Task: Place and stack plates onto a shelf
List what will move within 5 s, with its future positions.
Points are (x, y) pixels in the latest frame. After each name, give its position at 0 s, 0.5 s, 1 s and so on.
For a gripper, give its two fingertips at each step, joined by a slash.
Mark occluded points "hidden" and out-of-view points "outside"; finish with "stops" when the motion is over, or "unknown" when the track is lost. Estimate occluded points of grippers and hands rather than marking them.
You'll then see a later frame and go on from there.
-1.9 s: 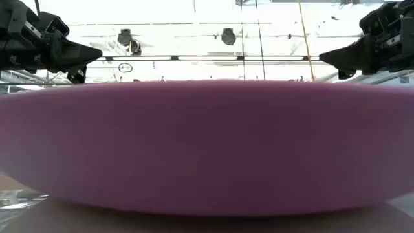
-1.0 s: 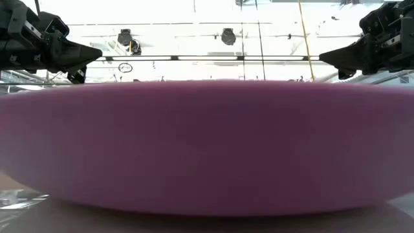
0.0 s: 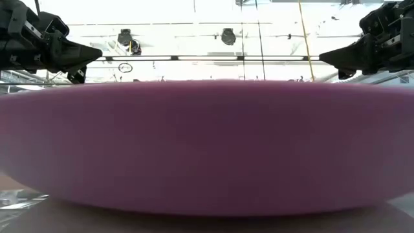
robot's right gripper: (322, 66)/(322, 66) (322, 66)/(322, 66) (322, 66)/(322, 66) (322, 66)/(322, 66) (322, 66)/(322, 66) (322, 66)/(322, 66) (322, 66)/(322, 66) (322, 64)/(322, 64) (321, 50)/(321, 50) (324, 15)/(324, 15) (307, 14)/(306, 14)

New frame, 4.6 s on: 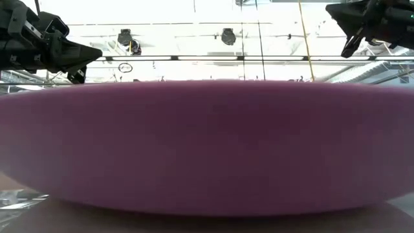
beige plate: hidden hidden hidden hidden hidden hidden hidden hidden (189, 48) (187, 63) hidden
robot's right gripper: (324, 15)/(324, 15) (298, 24)/(298, 24) (276, 58)/(276, 58) (253, 33)/(249, 35) (258, 61)/(249, 63) (262, 118)/(251, 114) (253, 149)/(245, 142) (232, 103)/(232, 103) (189, 46)/(189, 46) (182, 68)/(182, 68) (183, 84)/(184, 82)

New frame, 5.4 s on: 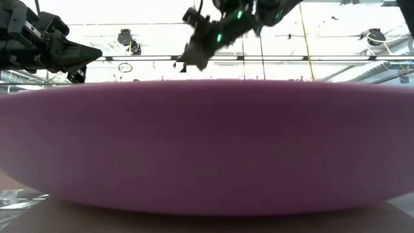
robot's left gripper: (101, 55)/(101, 54) (101, 55)/(101, 54) (101, 55)/(101, 54) (101, 50)/(101, 50) outside (101, 4)/(101, 4) outside (114, 84)/(114, 84) (113, 122)/(113, 122) (93, 129)/(92, 129) outside
robot's right gripper: (180, 66)/(182, 63) (224, 19)/(225, 19) (271, 23)/(271, 24) (273, 22)/(273, 24) (273, 27)/(273, 28) (272, 29)/(272, 30) (272, 32)/(272, 33) (272, 38)/(271, 38) stops

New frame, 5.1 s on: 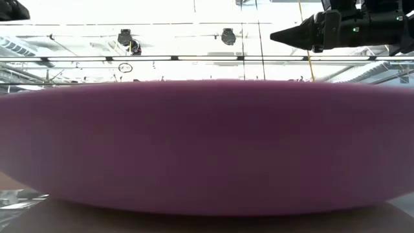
orange plate: (10, 176) (10, 176) (10, 176) (25, 127) (67, 90) (119, 84) (171, 78) (191, 78) (190, 81) (189, 84) (189, 85)
robot's left gripper: outside (13, 82)/(5, 81) (25, 135)/(13, 138) (23, 142)/(22, 142) (132, 1)/(131, 1) (185, 35)/(184, 36) (189, 65)/(188, 66) (188, 59)/(188, 64) (157, 7)/(160, 5) (152, 10)/(156, 8) (152, 13)/(157, 10)
robot's right gripper: (272, 36)/(271, 36) (272, 36)/(271, 36) (272, 39)/(271, 40) (272, 40)/(271, 41) (272, 40)/(271, 41) (272, 40)/(271, 41) (272, 42)/(271, 43) (272, 43)/(271, 44) (273, 53)/(274, 52) (286, 51)/(285, 51) (338, 64)/(330, 69)

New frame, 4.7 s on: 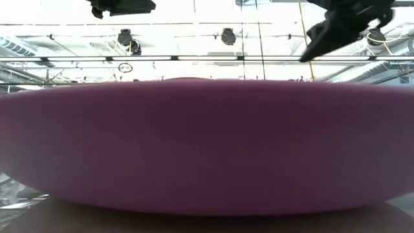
dark red plate: hidden hidden hidden hidden hidden hidden hidden hidden (198, 72) (192, 79) (189, 82)
robot's left gripper: (151, 10)/(155, 7) (153, 15)/(157, 11) (152, 15)/(157, 12) (152, 16)/(157, 12) (152, 16)/(157, 12) (152, 17)/(157, 14) (151, 34)/(155, 32) (153, 36)/(158, 34) (154, 32)/(159, 30) (154, 32)/(159, 30) (160, 29)/(164, 25)
robot's right gripper: (302, 57)/(299, 58) (348, 86)/(339, 89) (348, 119)/(340, 121) (355, 145)/(348, 144) (356, 143)/(349, 144) (345, 141)/(345, 141) (279, 67)/(279, 67) (221, 45)/(221, 45) (198, 71)/(198, 71) (193, 71)/(195, 69) (197, 27)/(199, 26)

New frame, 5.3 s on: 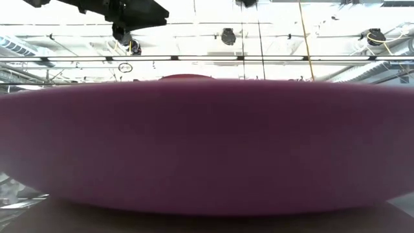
purple plate: (212, 148) (212, 148) (212, 148) (212, 148) (212, 147) (212, 147) (212, 146) (204, 142) (194, 138) (195, 93) (201, 58)
robot's left gripper: (167, 22)/(169, 15) (177, 64)/(179, 57) (212, 81)/(213, 73) (224, 121)/(220, 118) (237, 113)/(231, 109) (219, 127)/(213, 122) (216, 142)/(211, 139) (211, 159)/(208, 159) (214, 148)/(214, 148) (202, 68)/(202, 68) (174, 35)/(175, 35)
robot's right gripper: outside (269, 12)/(265, 15) (267, 22)/(265, 24) (267, 22)/(265, 24) (268, 24)/(265, 26) (268, 25)/(265, 26) stops

